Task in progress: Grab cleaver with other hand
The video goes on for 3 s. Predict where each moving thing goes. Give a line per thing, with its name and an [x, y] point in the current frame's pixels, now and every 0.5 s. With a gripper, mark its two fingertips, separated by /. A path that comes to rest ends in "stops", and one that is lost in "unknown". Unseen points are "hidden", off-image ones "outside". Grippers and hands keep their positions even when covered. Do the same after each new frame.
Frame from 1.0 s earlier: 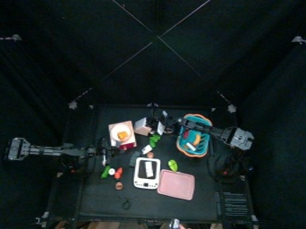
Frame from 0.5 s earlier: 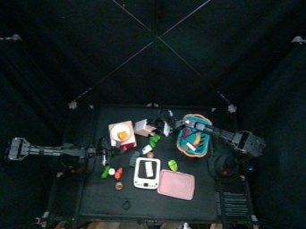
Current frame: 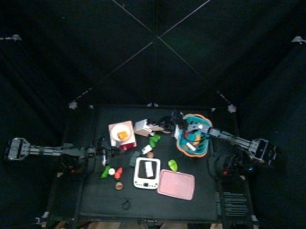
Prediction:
toy cleaver with black handle: [159, 128] [156, 142] [152, 151] [150, 155] stops
robot's left gripper: [123, 150]/[124, 153] [126, 152]/[126, 157] [136, 153]/[135, 164] [142, 153]/[141, 164] [143, 154]/[142, 164] [143, 157]/[143, 160] [142, 157]/[142, 159]
robot's right gripper: [162, 129]/[163, 124] [161, 145]/[161, 140] [156, 157]/[157, 152] stops

